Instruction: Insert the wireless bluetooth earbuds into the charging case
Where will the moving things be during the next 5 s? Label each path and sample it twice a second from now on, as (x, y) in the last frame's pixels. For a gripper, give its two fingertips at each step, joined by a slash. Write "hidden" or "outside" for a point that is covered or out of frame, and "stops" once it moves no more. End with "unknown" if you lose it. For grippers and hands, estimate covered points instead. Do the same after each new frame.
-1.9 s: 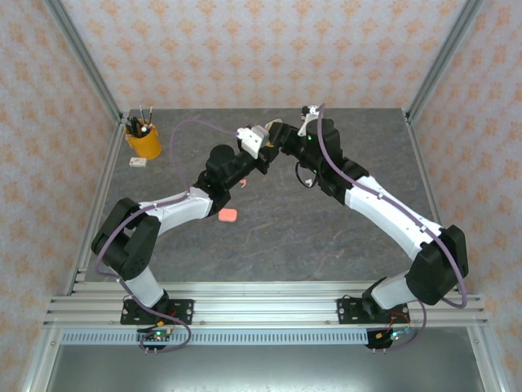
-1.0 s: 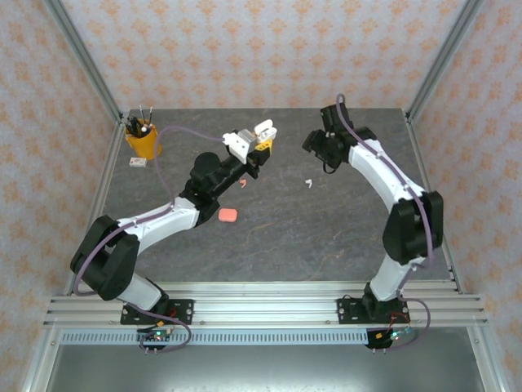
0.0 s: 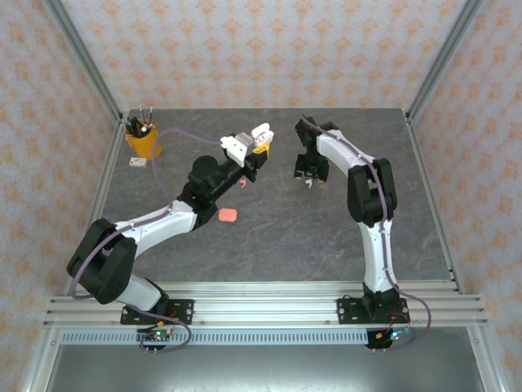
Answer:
white charging case: (263, 134) (263, 134) (263, 134) (263, 135) (263, 134) (264, 134) (265, 133) (268, 132) (273, 132) (278, 128) (279, 127)
white earbud: (308, 183) (308, 183) (308, 183) (308, 183) (308, 183) (311, 187) (314, 182) (315, 171) hidden hidden hidden
robot's left gripper: (262, 139)/(267, 143) (262, 139)/(267, 143) (262, 139)/(267, 143) (263, 140)/(267, 144) (263, 140)/(268, 144) (263, 140)/(268, 144) (264, 139)/(269, 143) (267, 137)/(272, 140) (272, 138)/(277, 142) (278, 132)/(282, 136) (279, 132)/(283, 136)
robot's right gripper: (301, 178)/(317, 180) (304, 182)/(317, 182) (303, 181)/(315, 181) (303, 181)/(313, 182) (305, 182)/(313, 182) (308, 183)/(314, 184) (311, 182)/(317, 182) (313, 150)/(319, 152) (310, 118)/(317, 120) (296, 107)/(303, 107) (287, 111)/(295, 109)

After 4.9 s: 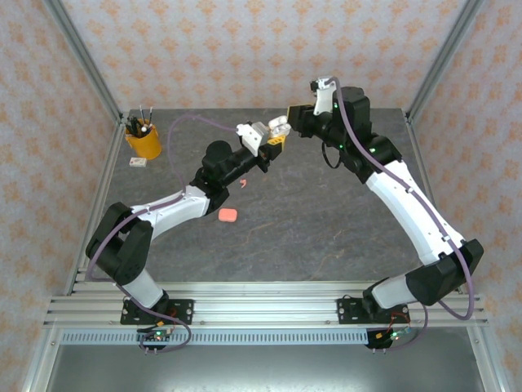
robot's right gripper: (290, 109)/(297, 108) (284, 113)/(291, 111) (283, 115)/(290, 113) (282, 117)/(289, 115) (282, 120)/(288, 118) (283, 123)/(289, 121) (286, 123)/(291, 121) (283, 124)/(292, 121) (283, 119)/(296, 115) (292, 108)/(307, 106) (315, 105)/(320, 106)

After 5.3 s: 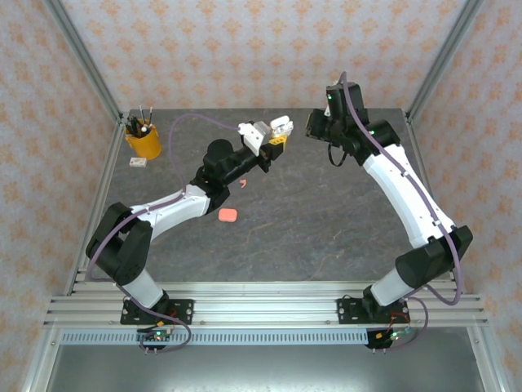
robot's right gripper: (312, 122)/(315, 123) (297, 124)/(299, 124) (290, 120)/(292, 121) (298, 125)/(300, 126) (299, 122)/(301, 123) (294, 124)/(295, 125) (291, 122)/(292, 122) (291, 121)/(292, 121) (299, 118)/(301, 118) (299, 125)/(299, 125) (292, 128)/(292, 128)

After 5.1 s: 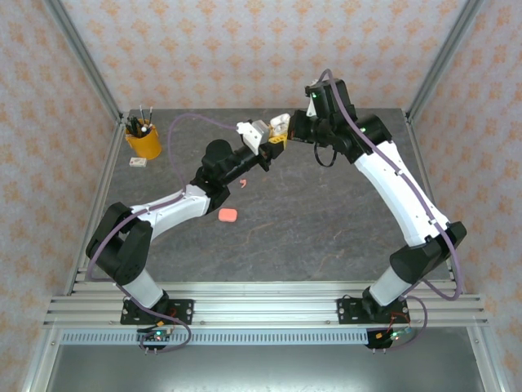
white charging case: (281, 124) (282, 127) (285, 128) (292, 132) (295, 139) (297, 139) (301, 162) (298, 175) (296, 178) (294, 178) hidden
white earbud: (286, 123) hidden (292, 129) (298, 135) hidden hidden hidden hidden hidden hidden hidden
robot's left gripper: (282, 130)/(286, 134) (283, 132)/(287, 136) (284, 133)/(289, 137) (289, 133)/(293, 138) (293, 140)/(296, 144) (295, 143)/(299, 145) (302, 166)/(305, 166) (299, 180)/(303, 179) (287, 182)/(299, 179) (265, 169)/(286, 164) (199, 144)/(225, 133)
robot's right gripper: (292, 127)/(292, 127) (290, 123)/(290, 123) (308, 97)/(308, 97) (284, 110)/(284, 110) (295, 128)/(295, 128) (328, 145)/(328, 145) (328, 157)/(328, 157) (330, 158)/(330, 158) (329, 161)/(335, 164) (318, 167)/(335, 174) (269, 190)/(300, 194)

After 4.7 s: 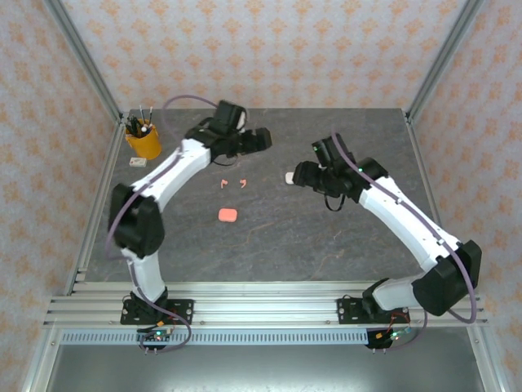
pink charging case: (228, 215) (228, 215) (228, 215) (228, 215) (228, 215) hidden hidden hidden (283, 194) (282, 193) (280, 191)
robot's left gripper: (244, 148)/(267, 142) (173, 157)/(197, 140) (143, 176)/(158, 150) (143, 176)/(157, 150) (148, 175)/(161, 149) (148, 174)/(162, 149) (157, 181)/(171, 156) (188, 188)/(205, 168) (225, 207)/(243, 194) (251, 206)/(267, 198) (264, 202)/(276, 196)
robot's right gripper: (300, 177)/(322, 184) (243, 194)/(274, 196) (213, 206)/(240, 207) (216, 211)/(241, 212) (217, 213)/(239, 214) (222, 213)/(239, 215) (244, 213)/(260, 215) (275, 204)/(291, 210) (281, 190)/(295, 198) (279, 187)/(292, 196) (277, 185)/(290, 195)

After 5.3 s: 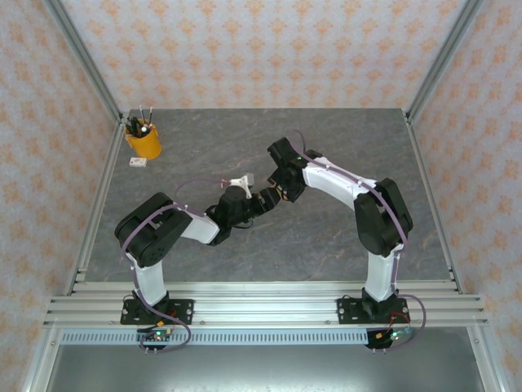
pink charging case: (280, 189) (278, 189) (277, 188) (275, 182) (273, 176) (273, 175) (274, 173) (276, 171) (279, 169) stops
robot's left gripper: (269, 199)/(280, 193) (272, 194)/(281, 188) (275, 191)/(278, 188) (271, 187)/(273, 185) (268, 174)/(270, 173) (270, 177)/(272, 176) (269, 176)/(271, 175) (272, 172)/(274, 172) (276, 171)/(278, 170) stops
robot's right gripper: (276, 184)/(288, 194) (274, 183)/(286, 194) (273, 181)/(285, 193) (293, 162)/(310, 181) (284, 177)/(302, 187) (277, 177)/(293, 185) (287, 179)/(300, 189) (292, 172)/(304, 181) (290, 174)/(297, 181) (288, 174)/(294, 179) (287, 172)/(292, 176)

